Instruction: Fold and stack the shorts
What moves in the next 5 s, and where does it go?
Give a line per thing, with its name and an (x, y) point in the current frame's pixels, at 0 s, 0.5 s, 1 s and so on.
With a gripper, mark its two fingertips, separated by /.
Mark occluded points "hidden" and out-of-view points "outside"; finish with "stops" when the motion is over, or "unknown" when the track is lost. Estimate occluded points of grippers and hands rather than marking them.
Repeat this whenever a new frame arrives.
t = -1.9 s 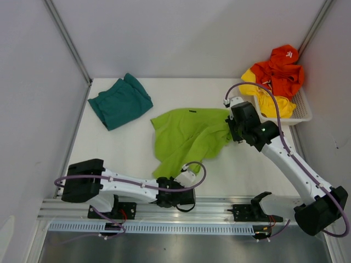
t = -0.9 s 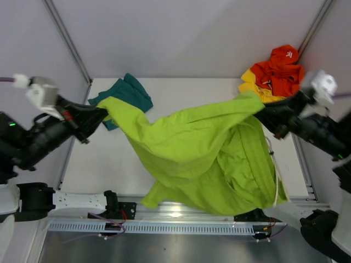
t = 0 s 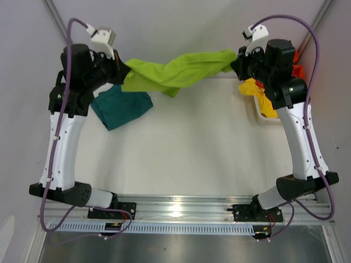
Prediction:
lime green shorts: (177, 72) (187, 116) (191, 140) (191, 153) (196, 153) (203, 141) (211, 124) (196, 118) (184, 119) (186, 125) (195, 127)
robot's left gripper: (130, 68)/(130, 68) (152, 137)/(152, 137) (138, 131)/(138, 131) (124, 121)/(124, 121) (150, 101)/(150, 101) (176, 76)/(176, 76) (177, 55)/(177, 55) (145, 53)/(145, 53) (148, 50)/(148, 50) (182, 58)/(182, 58) (202, 70)/(202, 70)
robot's right gripper: (234, 64)/(234, 64) (232, 140)/(232, 140) (212, 180)/(212, 180) (206, 218)/(206, 218) (216, 202)/(216, 202) (219, 185)/(219, 185) (209, 155)/(209, 155) (176, 143)/(176, 143) (169, 156)/(169, 156) (197, 164)/(197, 164) (216, 165)/(216, 165)

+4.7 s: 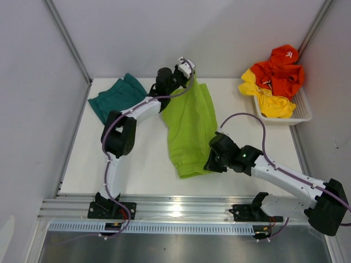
lime green shorts: (192, 128) (199, 125) (204, 125) (204, 123) (203, 123) (204, 124) (207, 128) (208, 133) (208, 137) (207, 138) (206, 140)
robot's left gripper: (193, 71)/(193, 71) (203, 65)/(203, 65) (194, 64)/(207, 74) (171, 45)/(189, 53) (154, 74)/(171, 75) (155, 87)/(172, 86) (157, 98)/(173, 97) (158, 111)/(174, 108) (167, 112)/(177, 110) (162, 119)/(173, 115) (169, 113)/(169, 113)
robot's right gripper: (206, 168)/(206, 168) (221, 164)/(221, 164) (227, 155)/(238, 157) (228, 144)/(241, 146) (197, 156)/(210, 152) (199, 166)/(209, 161) (211, 166)/(211, 165) (213, 179)/(213, 179) (210, 183)/(210, 183) (210, 184)/(210, 184) (208, 188)/(208, 188)

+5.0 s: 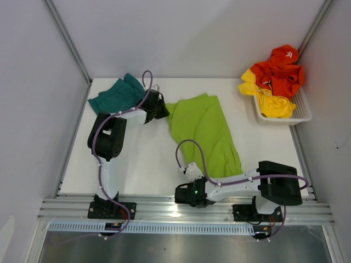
lime green shorts: (206, 140) (204, 142) (204, 142) (204, 142) (204, 142) (204, 143) (204, 143) (204, 144) (210, 141) (215, 143) (216, 144)
robot's left gripper: (169, 113)/(169, 113) (155, 114)/(165, 110) (160, 109)/(169, 106) (171, 120)/(178, 117) (175, 120)/(176, 120) (176, 116)/(176, 116) (190, 119)/(201, 122) (173, 116)/(189, 117) (164, 117)/(179, 115) (162, 115)/(176, 110) (180, 114)/(180, 114)
robot's right gripper: (208, 188)/(208, 188) (207, 192)/(207, 192) (207, 192)/(207, 192) (207, 192)/(207, 192) (207, 192)/(207, 192) (207, 192)/(207, 192) (207, 192)/(207, 192) (207, 192)/(207, 192) (214, 186)/(219, 185) (198, 168)/(214, 166) (207, 148)/(221, 150)

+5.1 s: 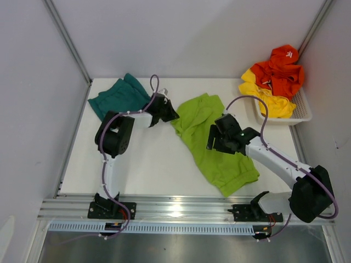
lime green shorts: (216, 144) (209, 151) (204, 157) stops
robot's left gripper: (179, 117)/(179, 117) (159, 139)/(159, 139) (137, 142)/(153, 136) (134, 145)/(150, 140) stops
robot's right gripper: (208, 147)/(222, 150) (203, 145)/(215, 147) (173, 137)/(183, 136) (169, 129)/(175, 128) (177, 133)/(181, 132) (176, 133)/(181, 132) (177, 133)/(177, 133) (167, 129)/(168, 129) (172, 132)/(177, 131) (175, 130)/(180, 129) (178, 131)/(178, 131)

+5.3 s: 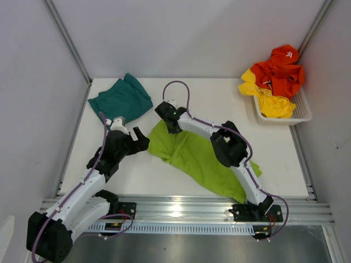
lime green shorts: (204, 157) (203, 157) (197, 158) (195, 159) (195, 159) (195, 159) (195, 159) (193, 157) (193, 153) (195, 150) (196, 150)
robot's left gripper: (132, 144)/(148, 140) (127, 138)/(143, 133) (120, 139)/(136, 133) (118, 141)/(134, 135) (126, 140)/(142, 135) (134, 140)/(150, 136) (143, 139)/(152, 137) (148, 141)/(148, 141) (135, 147)/(135, 147) (124, 136)/(138, 131) (156, 129)/(171, 129)
robot's right gripper: (177, 131)/(177, 131) (164, 131)/(164, 131) (139, 146)/(139, 146) (127, 155)/(134, 152) (157, 131)/(163, 130) (180, 152)/(187, 152) (184, 154)/(191, 155) (184, 154)/(190, 155) (182, 150)/(188, 151) (185, 146)/(193, 148) (207, 145)/(219, 148)

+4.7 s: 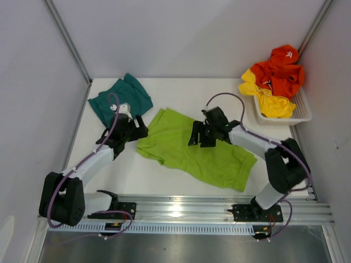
lime green shorts: (196, 150) (197, 150) (195, 148) (184, 144) (177, 144) (176, 144) (176, 144) (178, 143) (182, 143) (186, 140) (180, 142)
robot's left gripper: (133, 133)/(147, 129) (177, 135)/(191, 137) (181, 142)/(194, 142) (164, 146)/(177, 144) (158, 135)/(173, 134) (184, 133)/(199, 135) (191, 136)/(206, 138) (192, 140)/(206, 142) (195, 138)/(208, 140) (176, 116)/(191, 116) (183, 137)/(197, 138)
robot's right gripper: (189, 144)/(200, 145) (221, 151)/(234, 158) (226, 159)/(234, 163) (204, 138)/(211, 140) (207, 130)/(221, 137) (220, 153)/(232, 167) (220, 152)/(228, 168) (224, 147)/(227, 158) (232, 148)/(232, 148) (237, 140)/(237, 140) (227, 144)/(231, 147)

